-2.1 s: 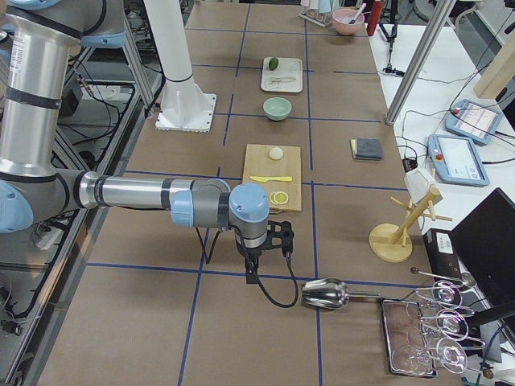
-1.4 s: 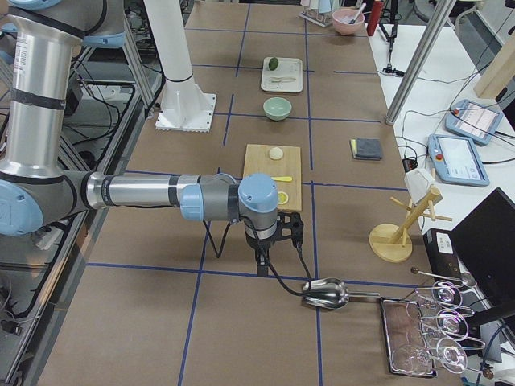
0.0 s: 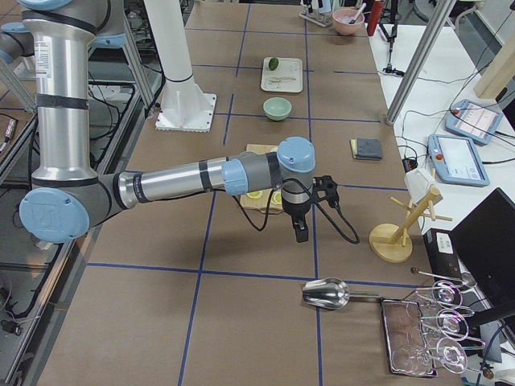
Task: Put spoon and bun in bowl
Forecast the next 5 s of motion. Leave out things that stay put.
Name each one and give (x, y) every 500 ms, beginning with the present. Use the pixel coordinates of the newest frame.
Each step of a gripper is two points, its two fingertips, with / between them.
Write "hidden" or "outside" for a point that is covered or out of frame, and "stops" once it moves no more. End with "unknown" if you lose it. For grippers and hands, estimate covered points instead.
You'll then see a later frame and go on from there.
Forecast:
white spoon: (281, 80) (281, 80) (281, 80) (281, 80) (281, 80) (281, 80) (281, 79) (280, 77) (280, 80) (281, 86) (281, 93)
robot's left gripper: (320, 8)/(311, 13) (311, 33)/(304, 40) (297, 56)/(297, 63) (290, 71)/(291, 77) (289, 74)/(290, 80) (288, 76)/(289, 80) (289, 77)/(290, 79) (290, 77)/(290, 77) (290, 76)/(290, 76) (294, 80)/(294, 81) (291, 95)/(292, 95)

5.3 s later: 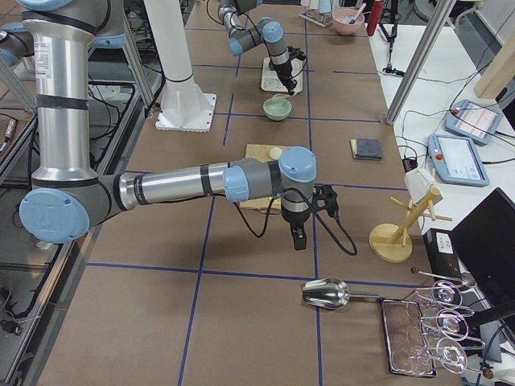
round white bun: (276, 153) hidden hidden hidden hidden (276, 153) (276, 152) (277, 151) (277, 151) (279, 132) (281, 109)
robot's left gripper: (289, 99)/(290, 99) (287, 93)/(290, 98) (295, 62)/(293, 72) (312, 22)/(305, 31) outside/(297, 6) outside stops
robot's right gripper: (292, 221)/(298, 247) (292, 221)/(298, 247) (296, 213)/(301, 238) (299, 173)/(307, 196) (288, 136)/(294, 156) (276, 131)/(279, 148) (276, 143)/(280, 158) (274, 146)/(278, 159) (275, 152)/(276, 154) (280, 131)/(280, 133) (281, 106)/(281, 107)

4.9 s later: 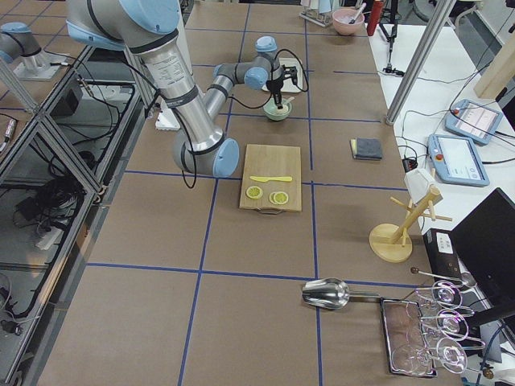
robot's right gripper: (280, 109)/(280, 110) (279, 107)/(279, 108) (280, 101)/(280, 112) (298, 107)/(301, 120) (313, 140)/(322, 156) (313, 189)/(327, 209) (289, 235)/(295, 263) (280, 242)/(283, 270) (279, 244)/(281, 272) stops

